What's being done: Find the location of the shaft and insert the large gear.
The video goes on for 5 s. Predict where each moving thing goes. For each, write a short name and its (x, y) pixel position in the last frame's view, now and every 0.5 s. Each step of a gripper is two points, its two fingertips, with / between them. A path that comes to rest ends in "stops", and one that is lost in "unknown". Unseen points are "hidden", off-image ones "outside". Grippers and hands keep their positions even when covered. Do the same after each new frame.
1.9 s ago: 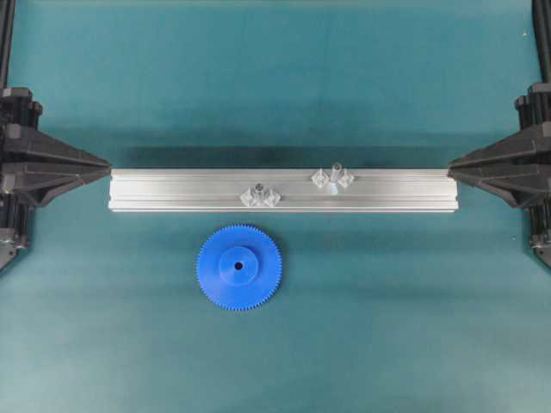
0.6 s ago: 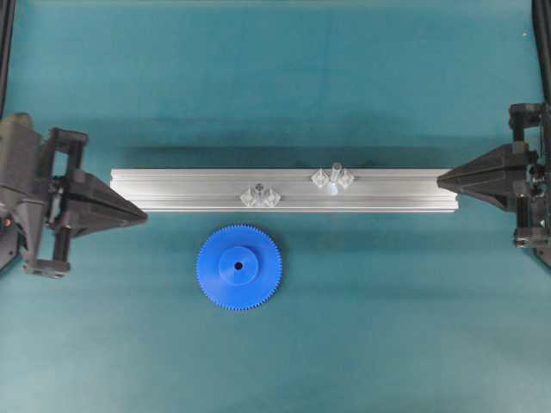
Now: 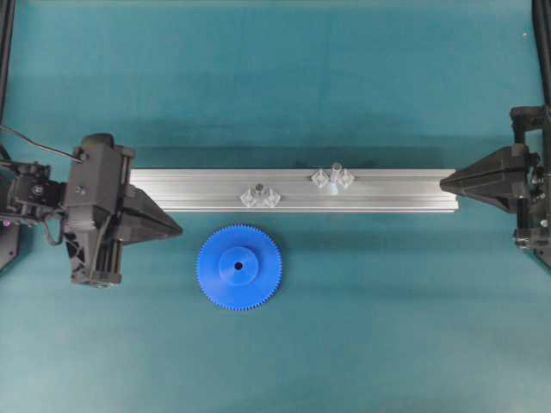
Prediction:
robot's left gripper: (175, 230)/(174, 234) (196, 245)/(196, 249) (224, 253)/(224, 257) (240, 260)/(239, 263) (240, 266)/(240, 270) (242, 267)/(241, 271) (241, 267)/(240, 271) (249, 243)/(244, 298) stops

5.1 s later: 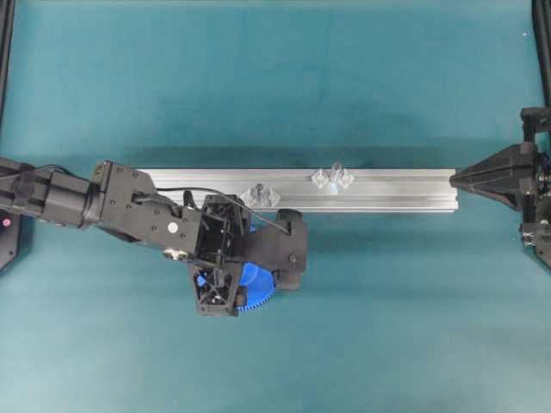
large blue gear: (238, 267) (238, 267) (238, 267) (240, 267) (246, 267) (260, 261) (280, 238) (298, 213) (319, 193) (340, 175) (348, 165)
robot's left gripper: (249, 245)/(244, 299) (250, 244)/(245, 298) (249, 250)/(246, 292) (250, 250)/(246, 292) (259, 248)/(255, 291) (274, 242)/(265, 287) (291, 210)/(285, 257) (310, 186)/(301, 235) (333, 156)/(326, 204) (354, 151)/(346, 197) (362, 145)/(354, 190)

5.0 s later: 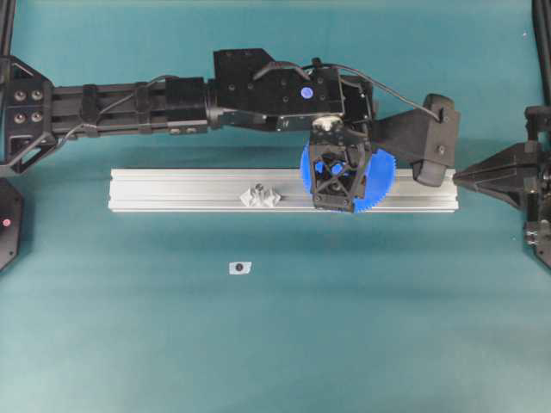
large blue gear: (348, 165) (340, 160) (337, 158) (337, 149) (339, 157) (338, 169) (337, 163) (337, 163) (337, 163) (337, 166) (335, 175)
robot's left gripper: (362, 145)/(354, 190) (354, 140)/(347, 184) (354, 141)/(347, 184) (348, 126)/(343, 169) (351, 138)/(346, 182) (349, 151)/(343, 194) (341, 136)/(336, 179) (341, 136)/(336, 179) (341, 135)/(336, 180) (344, 136)/(338, 185) (348, 135)/(341, 184)

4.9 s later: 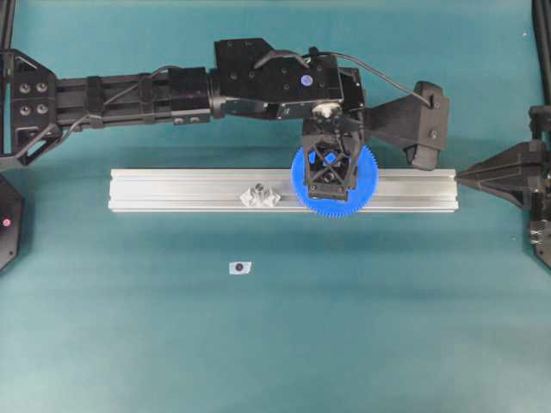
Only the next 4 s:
robot's left gripper: (348, 135)/(341, 184) (347, 135)/(341, 184) (351, 150)/(343, 199) (351, 142)/(342, 194) (340, 137)/(334, 190) (329, 131)/(326, 186) (313, 130)/(316, 186) (295, 128)/(301, 184) (280, 127)/(286, 183)

